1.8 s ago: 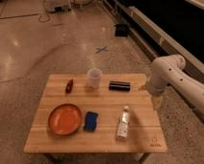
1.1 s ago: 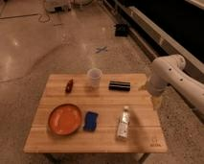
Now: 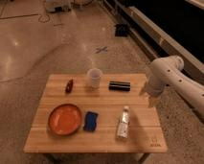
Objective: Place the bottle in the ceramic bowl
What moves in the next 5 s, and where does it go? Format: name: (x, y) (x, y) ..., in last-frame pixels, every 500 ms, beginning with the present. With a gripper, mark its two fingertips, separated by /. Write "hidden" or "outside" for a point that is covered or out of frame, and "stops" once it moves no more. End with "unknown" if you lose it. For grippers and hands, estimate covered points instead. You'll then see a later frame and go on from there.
robot's right gripper: (147, 106)/(138, 94) (147, 105)/(139, 95) (147, 105)/(138, 95) (147, 106)/(139, 96) (147, 106)/(138, 96) (147, 108)/(138, 98) (146, 110)/(137, 100) (147, 112)/(138, 102) (146, 111)/(137, 101) (146, 113)/(137, 103) (147, 114)/(137, 104)

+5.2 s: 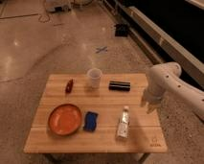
robot's right gripper: (147, 114)/(137, 104) (145, 114)/(136, 105) (145, 122)/(135, 112) (145, 121)/(135, 111) (145, 121)/(134, 111) (143, 126)/(132, 117) (144, 129)/(133, 120) (143, 130)/(132, 121) (139, 132)/(128, 124) (141, 131)/(126, 121) (137, 131)/(117, 118)

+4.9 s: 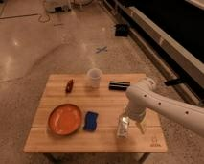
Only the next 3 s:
clear plastic bottle with white label: (124, 124) (123, 123) (122, 123) (122, 123) (121, 122) stops
robot's right gripper: (139, 131)/(119, 117) (129, 133)/(109, 121) (127, 130)/(107, 121) (124, 127)/(114, 123) (121, 126)/(113, 123) (124, 126)/(116, 123) (118, 123)/(110, 121)

